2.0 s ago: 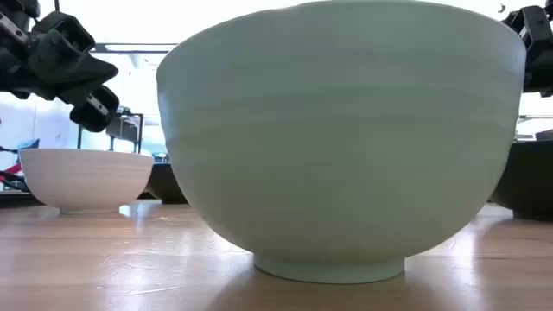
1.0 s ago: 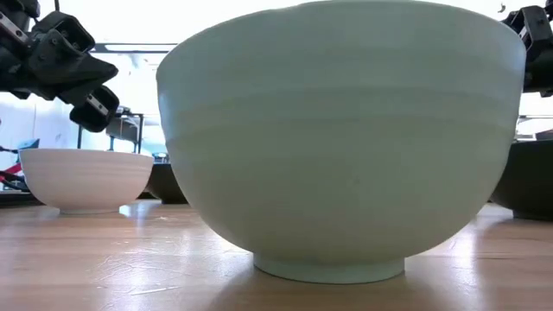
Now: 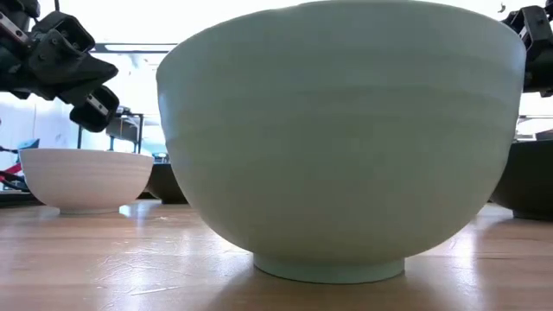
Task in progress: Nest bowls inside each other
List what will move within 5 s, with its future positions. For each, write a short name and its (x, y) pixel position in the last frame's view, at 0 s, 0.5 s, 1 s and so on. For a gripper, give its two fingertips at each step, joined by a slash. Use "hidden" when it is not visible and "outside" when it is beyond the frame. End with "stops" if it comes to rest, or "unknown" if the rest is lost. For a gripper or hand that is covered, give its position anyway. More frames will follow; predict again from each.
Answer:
left gripper: (117, 68)/(116, 73) (117, 68)/(116, 73) (117, 68)/(116, 73) (117, 68)/(116, 73) (117, 68)/(116, 73) (117, 68)/(116, 73) (118, 44)/(117, 49) (118, 21)/(119, 25) (119, 2)/(120, 6) (116, 1)/(117, 5) (113, 0)/(114, 3)
right gripper: (467, 67)/(467, 73) (467, 67)/(467, 73) (467, 67)/(467, 73) (457, 66)/(458, 71) (434, 63)/(435, 69) (410, 60)/(413, 66) (409, 71)/(418, 78) (407, 82)/(424, 90) (404, 96)/(425, 105) (392, 124)/(412, 131) (380, 151)/(399, 157)

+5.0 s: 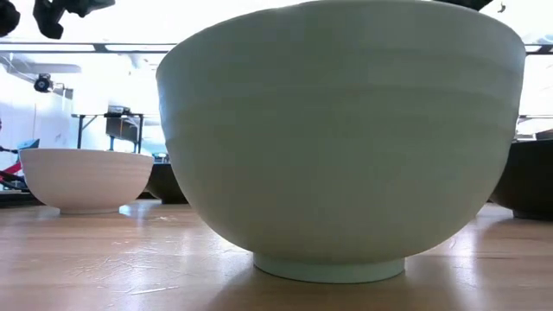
blue bowl: hidden hidden hidden hidden (329, 33) (294, 30) hidden hidden hidden hidden hidden
right gripper: (380, 151)/(399, 157) (380, 166)/(391, 169) (380, 162)/(385, 165) (371, 84)/(376, 87) (354, 19)/(359, 22) (331, 39)/(336, 41) (337, 104)/(343, 106) (337, 134)/(344, 137) (337, 142)/(344, 144) (331, 131)/(351, 136) (332, 110)/(355, 116)

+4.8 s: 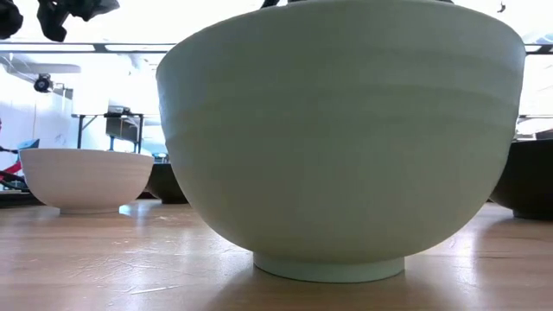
right gripper: (328, 117)/(353, 123) (336, 99)/(359, 105) (344, 81)/(366, 88) (363, 95)/(385, 102) (385, 127)/(406, 134) (399, 158)/(416, 163) (412, 171)/(419, 174) (410, 158)/(416, 160) (401, 128)/(406, 130) (373, 60)/(378, 62) (344, 22)/(350, 24)

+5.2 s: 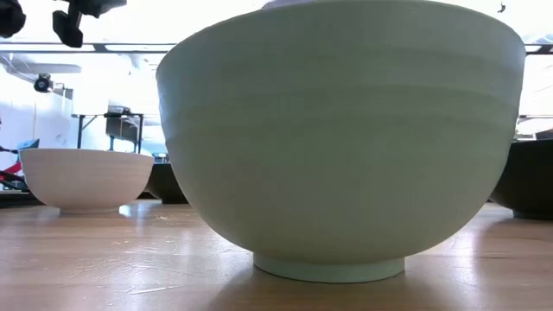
left gripper: (125, 0)/(125, 3) (132, 0)/(132, 2) (137, 0)/(137, 2) (137, 0)/(137, 2) (137, 0)/(137, 2) (137, 0)/(137, 2) (137, 0)/(137, 2) (140, 0)/(140, 1) (175, 54)/(169, 59) (213, 108)/(188, 123) (209, 140)/(194, 148)
right gripper: (341, 22)/(347, 24) (341, 78)/(348, 80) (341, 117)/(348, 119) (341, 131)/(348, 134) (339, 134)/(351, 137) (335, 134)/(354, 138) (335, 112)/(359, 119) (350, 56)/(373, 63) (376, 30)/(397, 37) (397, 30)/(419, 37) (397, 30)/(419, 37)

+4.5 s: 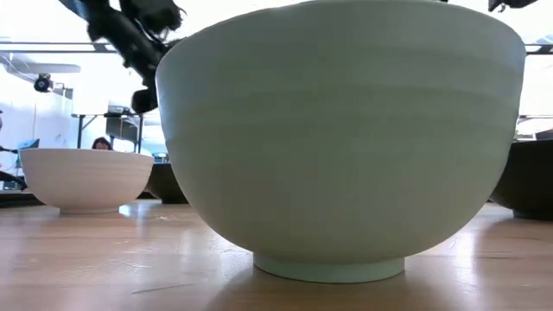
black bowl: (180, 183) (180, 183) (180, 183) (202, 132) (267, 23) (280, 26) hidden hidden hidden hidden hidden
left gripper: (213, 108)/(188, 123) (209, 140)/(194, 148) (206, 171)/(200, 173) (231, 117)/(225, 120) (299, 16)/(294, 19) (316, 26)/(311, 29) (332, 91)/(326, 93) (340, 124)/(333, 127) (342, 131)/(335, 133) (344, 130)/(334, 133) (345, 128)/(330, 132)

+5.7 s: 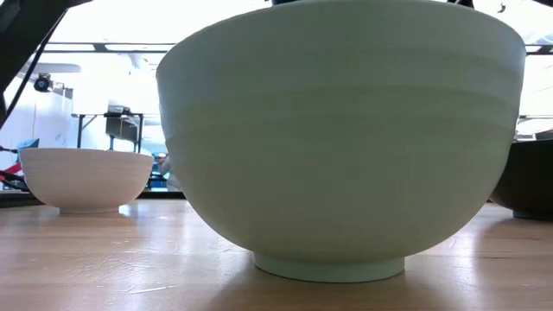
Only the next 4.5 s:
black bowl: (541, 180) (541, 180) (541, 180) (541, 180) (541, 180) (541, 180) (537, 164) (529, 124) hidden hidden
left gripper: (347, 125)/(324, 130) (340, 95)/(315, 102) (324, 30)/(298, 39) outside outside outside outside outside outside outside
right gripper: (402, 30)/(423, 37) (402, 30)/(423, 37) (415, 33)/(436, 40) (436, 39)/(458, 48) (467, 95)/(493, 104) (490, 136)/(507, 140) (499, 144)/(510, 146) (488, 105)/(494, 108) (389, 39)/(396, 41) (341, 73)/(348, 75)

